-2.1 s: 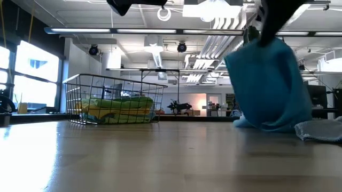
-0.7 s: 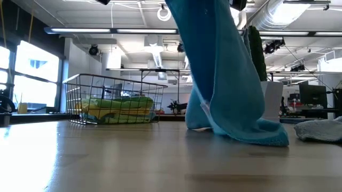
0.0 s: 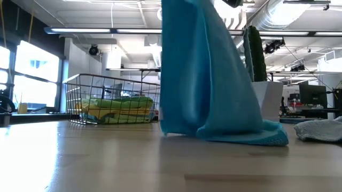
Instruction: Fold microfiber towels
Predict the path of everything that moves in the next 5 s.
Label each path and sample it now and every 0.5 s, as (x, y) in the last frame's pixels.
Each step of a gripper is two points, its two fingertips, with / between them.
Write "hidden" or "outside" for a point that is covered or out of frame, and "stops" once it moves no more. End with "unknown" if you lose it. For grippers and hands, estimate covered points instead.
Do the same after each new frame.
blue microfiber towel: (209, 77) (206, 88) (208, 95) (203, 99) (196, 102) (196, 102) (205, 99) (199, 83) (176, 67) (176, 76) (187, 124)
robot's left gripper: outside (187, 3)/(187, 3) (186, 34)/(186, 34) (183, 23)/(183, 23) (174, 38)/(174, 38) (174, 36)/(174, 36) (168, 35)/(168, 35) outside (122, 6)/(122, 6) (119, 19)/(119, 19) (91, 87)/(91, 87)
robot's right gripper: outside (198, 6)/(200, 12) (188, 8)/(199, 12) (186, 80)/(196, 81) (221, 108)/(226, 111) (225, 141)/(228, 136) (242, 143)/(242, 143) (259, 19)/(259, 19) (238, 10)/(238, 10) (237, 26)/(237, 26) (319, 93)/(319, 93)

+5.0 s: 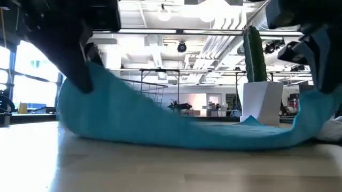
blue microfiber towel: (187, 124) (189, 124) (186, 119) (184, 117) (185, 121) (185, 126) (185, 126) (181, 127) (176, 128) (177, 128) (185, 127)
robot's left gripper: (91, 87)/(91, 87) (91, 97)/(91, 97) (108, 100)/(108, 100) (112, 99)/(112, 99) (111, 103)/(111, 103) (103, 98)/(106, 101) (104, 109)/(102, 112) (99, 125)/(99, 126) (91, 126)/(90, 127) (95, 125)/(95, 125) (90, 125)/(89, 125)
robot's right gripper: (319, 93)/(319, 93) (290, 92)/(290, 92) (256, 95)/(256, 95) (247, 98)/(247, 98) (246, 99)/(246, 98) (254, 90)/(254, 88) (267, 98)/(271, 100) (272, 117)/(283, 122) (264, 131)/(275, 135) (260, 129)/(265, 132) (283, 129)/(283, 129)

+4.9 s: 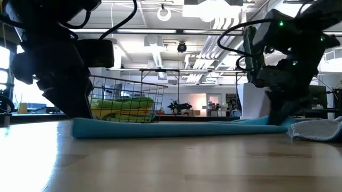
blue microfiber towel: (182, 128) (199, 124) (209, 119) (187, 117) (172, 117) (166, 121) (162, 127) stops
robot's left gripper: (91, 126)/(91, 126) (87, 112)/(85, 111) (55, 117)/(52, 117) (49, 116)/(46, 117) (68, 110)/(65, 111) (77, 108)/(75, 109) (76, 108)/(74, 109) (91, 102)/(89, 102) (84, 108)/(83, 108) (76, 110)/(76, 108) (82, 106)/(83, 105)
robot's right gripper: (271, 132)/(271, 132) (267, 89)/(267, 89) (222, 94)/(222, 94) (176, 94)/(176, 94) (151, 86)/(151, 86) (136, 93)/(137, 94) (150, 77)/(157, 82) (238, 79)/(231, 72) (222, 80)/(222, 78) (225, 53)/(224, 55) (251, 59)/(249, 64)

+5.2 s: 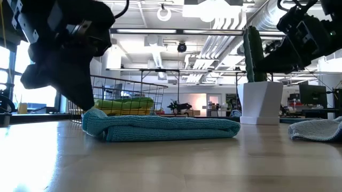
blue microfiber towel: (161, 127) (161, 127) (161, 127) (175, 128) (194, 128) (190, 125) (176, 114) (155, 95) (146, 84) (139, 80) (122, 91)
robot's left gripper: (89, 104)/(91, 103) (73, 92)/(75, 89) (79, 116)/(104, 95) (112, 136)/(138, 115) (139, 136)/(148, 129) (140, 129)/(140, 129) (155, 92)/(155, 92) (146, 68)/(146, 68) (134, 65)/(134, 65) (125, 70)/(125, 70) (116, 77)/(116, 77)
robot's right gripper: (254, 66)/(252, 70) (255, 71)/(254, 74) (255, 71)/(254, 74) (256, 72)/(254, 75) (256, 72)/(254, 75) (256, 73)/(255, 76) (257, 74)/(255, 77) stops

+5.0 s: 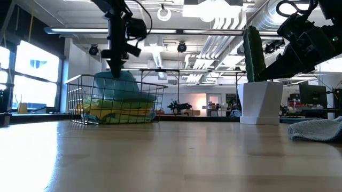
gray microfiber towel: (329, 131) (329, 131) (329, 131) (329, 131) (329, 131) (329, 131) (329, 131) (329, 131) (316, 131) (293, 131) (291, 131)
robot's left gripper: (116, 77)/(116, 77) (113, 81)/(113, 82) (115, 64)/(115, 64) (134, 37)/(136, 27) (143, 22)/(143, 12) (131, 16)/outside (117, 4)/outside (116, 4)/outside (104, 0)/outside (100, 2)/outside (94, 2)/outside
robot's right gripper: (258, 76)/(256, 78) (258, 76)/(256, 78) (258, 76)/(256, 78) (258, 76)/(256, 78) (258, 77)/(256, 79) (256, 75)/(256, 80) (261, 72)/(260, 84) (304, 109)/(305, 113) (309, 137)/(310, 136) (218, 82)/(217, 92) (242, 131)/(246, 131)

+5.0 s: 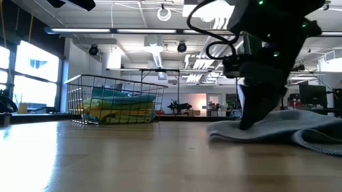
gray microfiber towel: (291, 131) (263, 130) (247, 130) (247, 130) (247, 130) (242, 127) (231, 121) (220, 115) (204, 97) (183, 70) (181, 67)
robot's left gripper: (94, 2)/outside (92, 3)/outside (135, 55)/(118, 55) (181, 112)/(171, 118) (174, 131)/(165, 138) (166, 137)/(161, 140) (151, 143)/(151, 143) (116, 134)/(116, 134) (125, 20)/(125, 20) outside (132, 0)/(132, 0)
robot's right gripper: (242, 131)/(246, 131) (178, 106)/(182, 110) (247, 93)/(246, 104) (292, 107)/(289, 121) (313, 113)/(303, 125) (341, 164)/(326, 156) outside/(334, 158) (339, 161)/(339, 161) (304, 81)/(304, 81) (242, 20)/(242, 20) (225, 29)/(225, 29)

